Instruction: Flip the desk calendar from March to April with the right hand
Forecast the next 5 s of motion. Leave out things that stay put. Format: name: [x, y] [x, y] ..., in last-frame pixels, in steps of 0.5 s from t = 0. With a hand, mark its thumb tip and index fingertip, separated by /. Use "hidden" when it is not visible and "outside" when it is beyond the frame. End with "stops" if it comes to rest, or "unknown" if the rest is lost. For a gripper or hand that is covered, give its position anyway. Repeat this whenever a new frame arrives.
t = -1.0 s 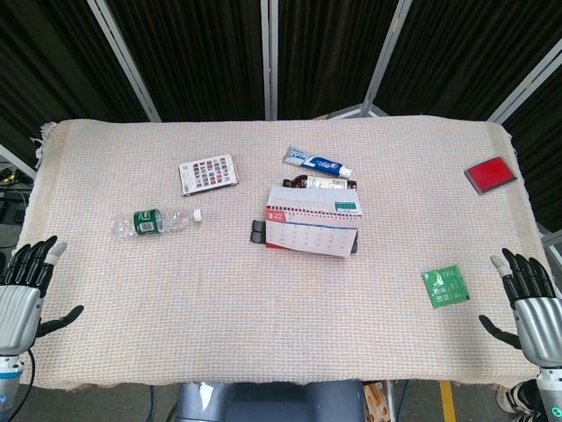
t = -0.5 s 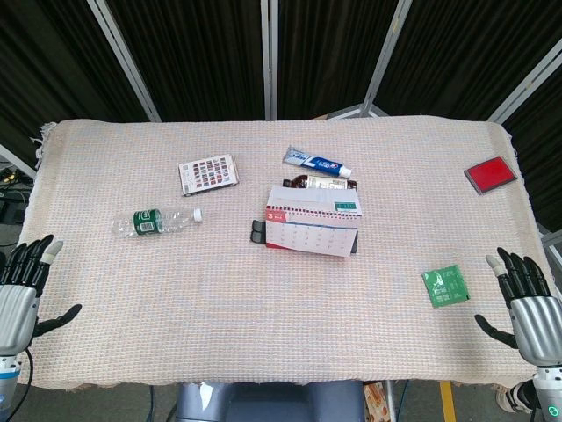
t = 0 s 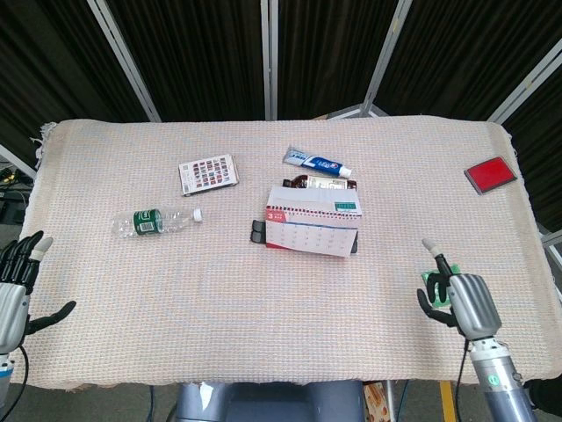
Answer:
spiral-bound desk calendar: [313, 221] [313, 221] [313, 220] [313, 220] [313, 218] [308, 217] stops
left robot hand: [75, 302]/[51, 238] [66, 299]/[37, 235] [65, 299]/[35, 234] [69, 300]/[41, 235] [69, 301]/[41, 236] [65, 301]/[34, 236] [64, 302]/[32, 236] [66, 302]/[36, 236] [66, 300]/[36, 234] [68, 300]/[40, 235] [70, 301]/[44, 236]
right robot hand: [419, 290]/[424, 240] [349, 290]/[350, 253] [326, 288]/[331, 255] [336, 282]/[343, 254] [335, 275]/[342, 248] [318, 270]/[325, 240] [308, 261]/[314, 231] [337, 233]/[345, 197] [344, 231]/[354, 174] [350, 251]/[355, 190] [362, 258]/[366, 196]

